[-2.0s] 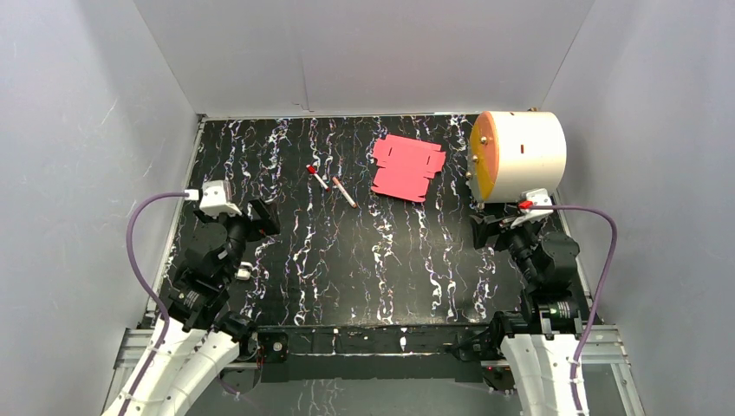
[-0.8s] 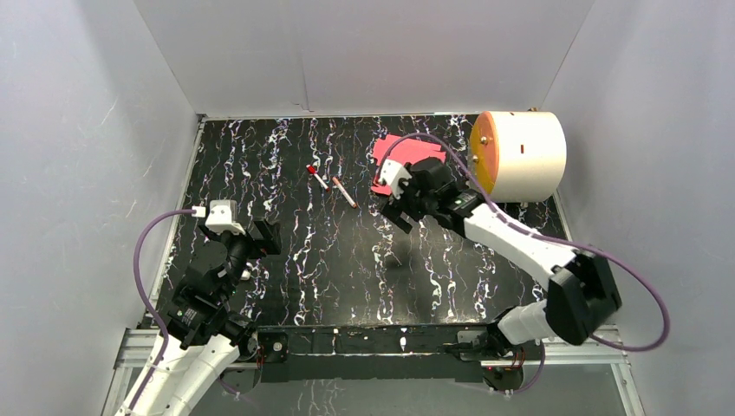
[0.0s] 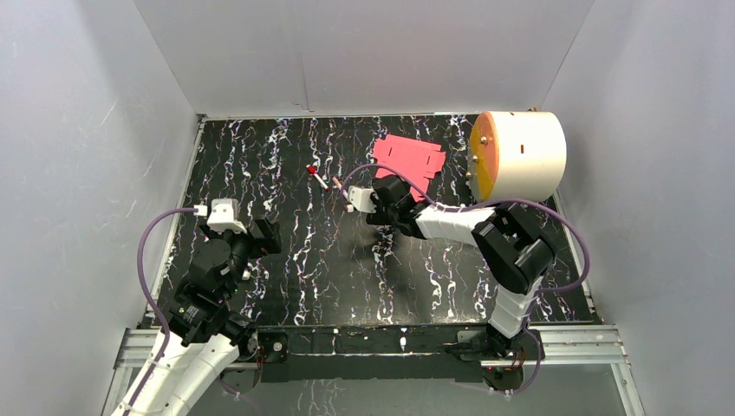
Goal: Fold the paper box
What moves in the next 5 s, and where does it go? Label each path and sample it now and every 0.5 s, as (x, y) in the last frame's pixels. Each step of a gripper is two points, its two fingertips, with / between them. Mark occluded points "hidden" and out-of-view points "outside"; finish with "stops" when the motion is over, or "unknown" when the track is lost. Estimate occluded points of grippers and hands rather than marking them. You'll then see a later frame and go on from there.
pink paper box blank: (407, 167) (407, 167) (401, 173) (384, 212) (368, 257) (367, 259) (366, 254) stops
white pen with orange tip: (345, 192) (345, 192) (345, 192) (338, 196) (331, 200) stops
robot's left gripper: (243, 221)/(279, 219) (244, 221)/(280, 219) (243, 221)/(279, 219) (241, 221)/(278, 218) (241, 222)/(277, 219) (242, 223)/(278, 219) (261, 230)/(295, 228) (295, 229)/(324, 226) (317, 225)/(339, 222) (324, 232)/(341, 229) (329, 235)/(341, 233)
robot's right gripper: (393, 209)/(397, 185) (393, 198)/(394, 182) (394, 196)/(394, 196) (377, 239)/(377, 239) (370, 302)/(370, 302) (361, 301)/(361, 281) (341, 269)/(353, 242) (383, 240)/(406, 231) (399, 228)/(416, 228) (397, 229)/(409, 231) (397, 225)/(403, 226)

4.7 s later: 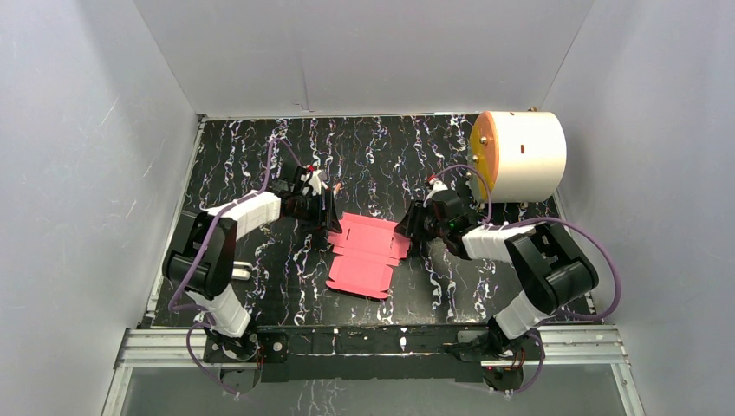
robot's left gripper: (326, 233)/(341, 231) (330, 236)/(341, 234) (327, 232)/(342, 229) (324, 219)/(340, 214) (330, 227)/(342, 221) (338, 229)/(346, 225) (344, 225)/(346, 224) (349, 222)/(351, 222) (349, 222)/(353, 223) (333, 214)/(350, 213) (315, 236)/(333, 230)
robot's right gripper: (396, 228)/(406, 229) (397, 221)/(400, 222) (395, 212)/(395, 212) (395, 222)/(395, 222) (394, 223)/(394, 223) (393, 222)/(393, 222) (395, 222)/(395, 222) (394, 223)/(394, 223) (395, 223)/(395, 223) (391, 218)/(402, 216) (395, 228)/(412, 225)

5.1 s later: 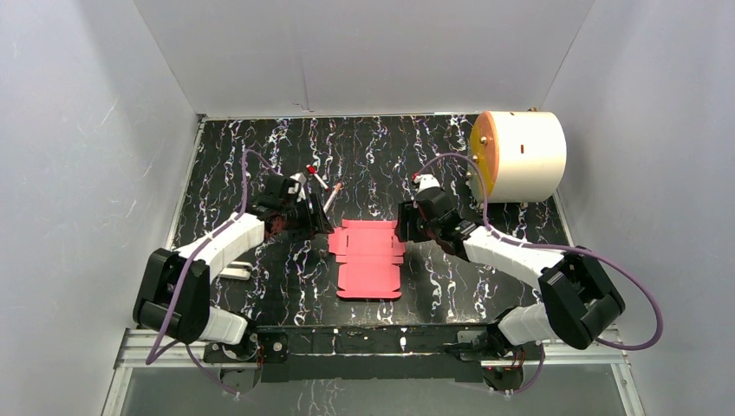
pink paper box blank: (367, 257) (367, 257) (366, 257) (361, 259) (358, 259) (357, 260) (358, 258) (355, 256) (347, 259) stops
robot's left gripper: (316, 237)/(333, 231) (326, 245)/(337, 241) (334, 240)/(342, 236) (348, 239)/(356, 236) (344, 237)/(354, 234) (309, 246)/(325, 238) (322, 246)/(334, 239) (335, 240)/(344, 234) (333, 240)/(346, 234) (303, 251)/(320, 243) (303, 261)/(321, 252)
robot's right gripper: (396, 231)/(414, 229) (393, 239)/(407, 238) (387, 242)/(400, 241) (383, 241)/(394, 240) (385, 239)/(398, 239) (382, 237)/(396, 236) (376, 242)/(390, 242) (369, 235)/(382, 234) (371, 239)/(384, 238) (367, 235)/(379, 234) (366, 239)/(369, 238)

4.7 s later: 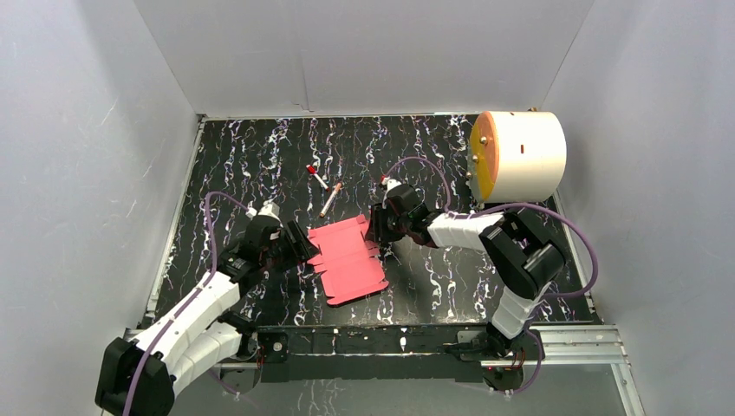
pink paper box blank: (347, 259) (350, 257) (373, 247) (371, 253) (370, 253) (367, 256) (365, 257) (368, 257) (371, 257) stops
robot's left gripper: (300, 259)/(318, 250) (312, 260)/(328, 251) (319, 249)/(334, 240) (324, 258)/(340, 249) (324, 259)/(340, 249) (326, 260)/(341, 249) (330, 262)/(343, 251) (337, 262)/(347, 253) (349, 253)/(359, 245) (347, 254)/(360, 247) (328, 249)/(345, 243)
robot's right gripper: (366, 237)/(375, 236) (369, 234)/(370, 234) (391, 222)/(391, 222) (390, 230)/(391, 230) (390, 235)/(397, 234) (389, 238)/(390, 238) (387, 241)/(387, 241) (390, 238)/(390, 239) (393, 239)/(394, 240) (395, 239)/(397, 240) (395, 230)/(411, 232)

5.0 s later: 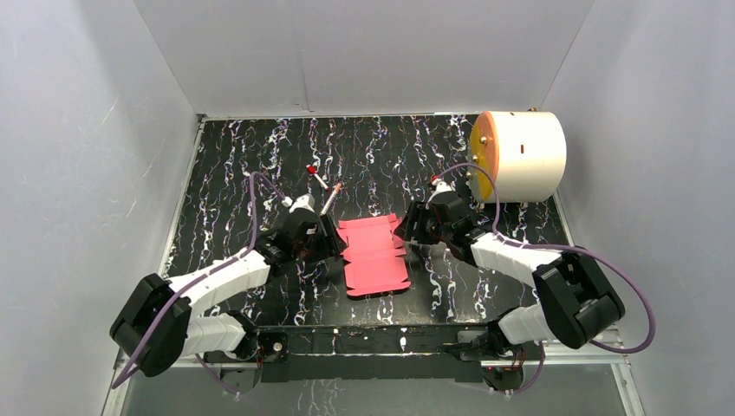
robot's right gripper: (396, 231)/(412, 233) (398, 243)/(415, 246) (396, 248)/(413, 251) (393, 246)/(409, 250) (390, 242)/(405, 246) (380, 241)/(395, 241) (370, 248)/(385, 246) (388, 241)/(405, 239) (384, 248)/(397, 246) (380, 247)/(389, 246) (377, 240)/(393, 235)

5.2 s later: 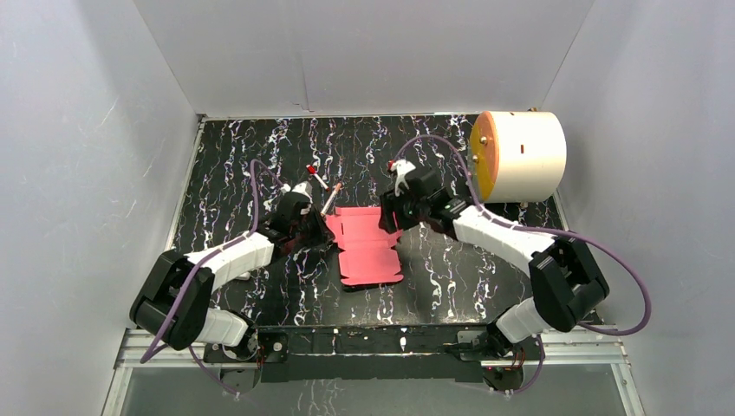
robot's left gripper: (332, 235)/(334, 235) (332, 232)/(334, 232) (331, 232)/(333, 232) (331, 234)/(333, 234) (332, 233)/(334, 233) (324, 226)/(334, 225) (308, 234)/(321, 229) (315, 246)/(325, 241) (315, 244)/(325, 240) (308, 223)/(317, 218) (323, 214)/(331, 212)
robot's right gripper: (380, 225)/(396, 218) (375, 210)/(386, 198) (365, 215)/(371, 204) (366, 219)/(370, 211) (368, 215)/(368, 215) (369, 209)/(369, 209) (365, 221)/(365, 221) (372, 211)/(372, 211) (374, 226)/(374, 226) (371, 224)/(371, 224) (366, 220)/(366, 220)

